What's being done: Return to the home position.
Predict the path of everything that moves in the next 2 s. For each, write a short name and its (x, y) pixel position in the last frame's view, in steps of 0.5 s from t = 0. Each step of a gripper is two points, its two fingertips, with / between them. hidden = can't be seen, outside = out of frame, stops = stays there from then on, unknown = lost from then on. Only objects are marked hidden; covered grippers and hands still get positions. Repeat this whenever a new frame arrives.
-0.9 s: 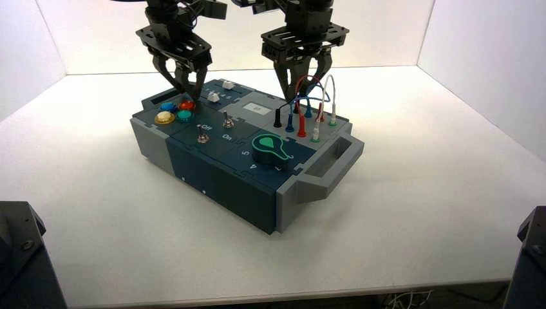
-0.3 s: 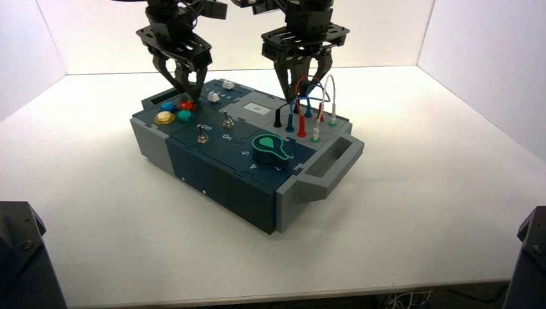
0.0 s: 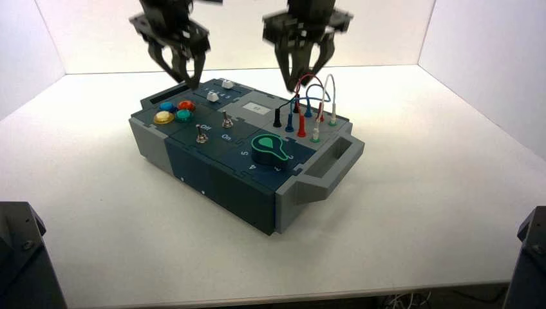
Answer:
robot's left gripper: (172, 76)/(200, 91) (141, 31)/(180, 43) outside outside outside
robot's right gripper: (282, 90)/(311, 79) (298, 43)/(333, 36) outside outside outside

